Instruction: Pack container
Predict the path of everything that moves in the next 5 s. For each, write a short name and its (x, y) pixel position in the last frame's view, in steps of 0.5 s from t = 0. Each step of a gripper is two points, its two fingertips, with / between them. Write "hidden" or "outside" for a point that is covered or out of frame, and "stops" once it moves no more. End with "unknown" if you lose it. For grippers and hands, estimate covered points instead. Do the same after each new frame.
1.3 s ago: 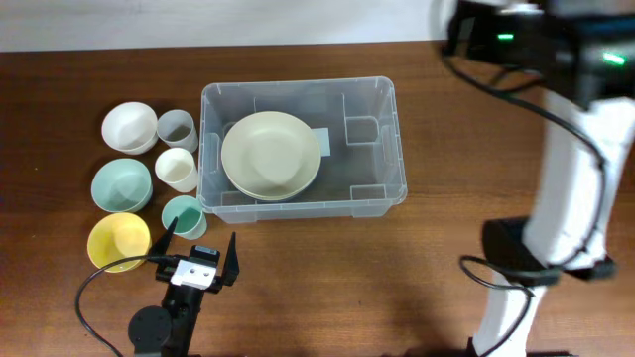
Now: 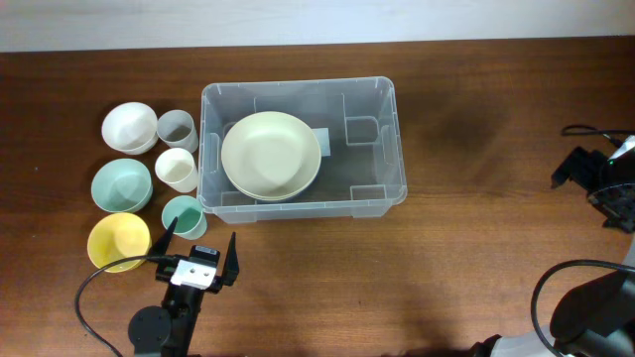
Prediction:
robot's left gripper: (176, 220)/(230, 233) (176, 220)/(230, 233) (170, 213)/(228, 226) (102, 139)/(173, 151) (56, 107)/(123, 102) (63, 148)/(110, 122) (66, 176)/(100, 143) (60, 211)/(95, 173) (69, 210)/(109, 183) (72, 203)/(112, 182) (90, 209)/(130, 191)

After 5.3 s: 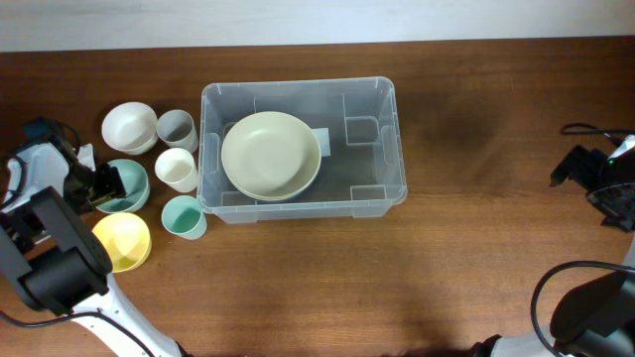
mint green bowl: (120, 185) (110, 173) (95, 147) (154, 53) (313, 69) (352, 107) (354, 130) (355, 150) (351, 171) stops
robot's left gripper: (94, 205)/(123, 193) (91, 186)/(91, 186) (56, 157)/(56, 157) (92, 53)/(92, 52) (308, 66)/(309, 66) (329, 104)/(329, 104) (330, 125)/(331, 125) (333, 143)/(333, 143) (327, 141)/(337, 144) (311, 101)/(342, 107) (150, 73)/(191, 62)

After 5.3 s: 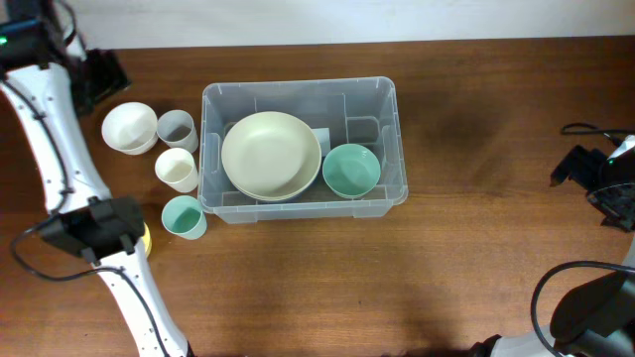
white bowl: (130, 128) (130, 128) (130, 128) (132, 127) (120, 93) (105, 51) (230, 67) (335, 124) (345, 159) (353, 163) (354, 162)
robot's left gripper: (91, 111)/(126, 88) (95, 145)/(124, 120) (108, 156)/(135, 133) (117, 149)/(127, 140) (111, 138)/(111, 138) (37, 71)/(37, 71) (234, 59)/(234, 59) (325, 127)/(325, 127) (321, 153)/(321, 153) (329, 150)/(329, 150) (331, 152)/(331, 152)

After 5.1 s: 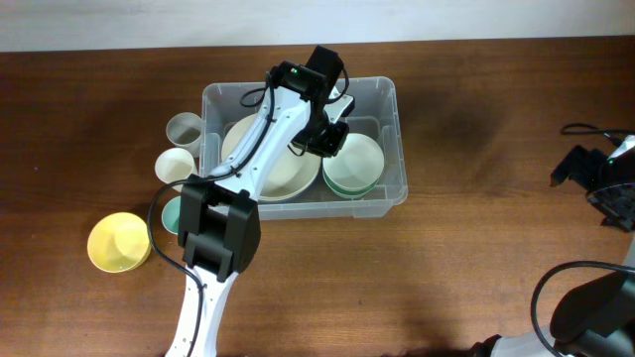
yellow bowl: (119, 242) (119, 242) (119, 242) (119, 242) (119, 242) (119, 242) (119, 242) (120, 242) (121, 242) (115, 239) (98, 230)
robot's left gripper: (330, 151)/(331, 151) (324, 148)/(337, 152) (294, 102)/(338, 114) (142, 86)/(194, 75) (75, 156)/(122, 126) (65, 251)/(97, 205) (101, 278)/(128, 234) (90, 285)/(117, 242) (96, 279)/(120, 237) (109, 269)/(120, 250) (91, 256)/(91, 256)

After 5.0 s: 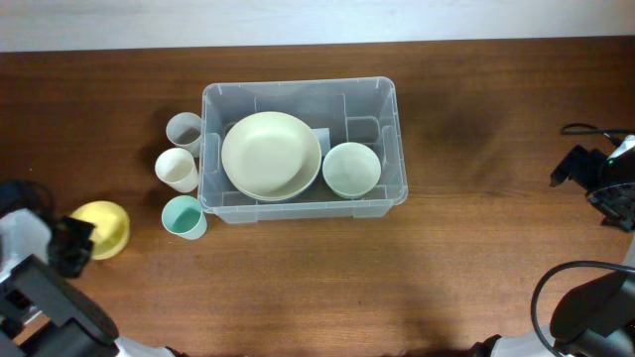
yellow bowl: (98, 230) (22, 113) (270, 61) (342, 124) (348, 146) (350, 156) (352, 166) stops
robot's left gripper: (91, 256)/(91, 256) (4, 146)/(4, 146) (243, 71)/(244, 71) (326, 124)/(326, 125) (323, 141)/(323, 141) (330, 152)/(336, 154) (325, 148)/(343, 154) (339, 130)/(339, 130) (338, 143)/(338, 143) (339, 163)/(339, 163) (344, 151)/(344, 151)

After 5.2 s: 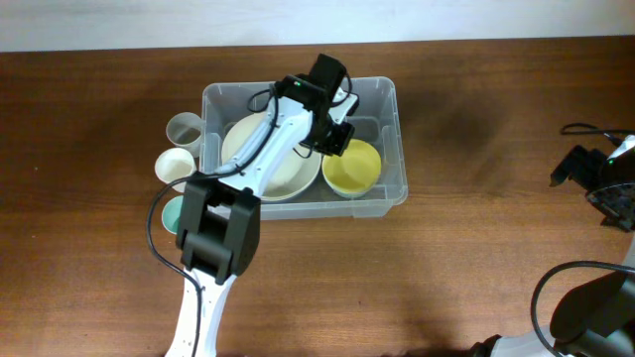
grey cup: (187, 134) (187, 134) (187, 134) (187, 134) (187, 134) (187, 134) (187, 134) (186, 134) (191, 127) (225, 98) (258, 68)
robot's left gripper: (337, 146)/(337, 146) (331, 137)/(331, 137) (334, 115)/(334, 115) (264, 56)/(274, 58) (103, 75)/(132, 67) (130, 104)/(156, 97) (144, 126)/(168, 122) (153, 127)/(176, 125) (167, 133)/(175, 133) (118, 71)/(119, 71) (224, 55)/(225, 56)

